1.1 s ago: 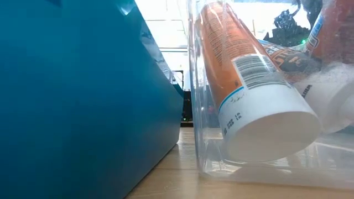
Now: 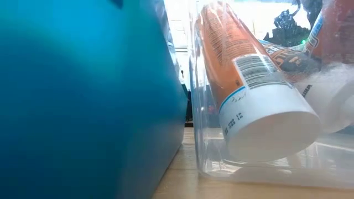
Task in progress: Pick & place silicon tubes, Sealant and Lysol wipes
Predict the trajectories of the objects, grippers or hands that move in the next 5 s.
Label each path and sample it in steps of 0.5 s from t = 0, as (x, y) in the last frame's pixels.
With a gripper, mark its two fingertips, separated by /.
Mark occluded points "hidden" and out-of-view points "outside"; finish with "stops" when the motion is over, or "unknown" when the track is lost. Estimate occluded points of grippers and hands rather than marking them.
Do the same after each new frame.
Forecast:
black robot gripper: (270, 75)/(299, 75) (270, 75)/(299, 75) (270, 75)/(299, 75) (270, 75)/(299, 75) (270, 75)/(299, 75) (270, 75)/(299, 75) (267, 73)/(295, 73) (265, 66)/(291, 69) (266, 61)/(290, 66) (276, 67)/(300, 70) (279, 69)/(304, 72)

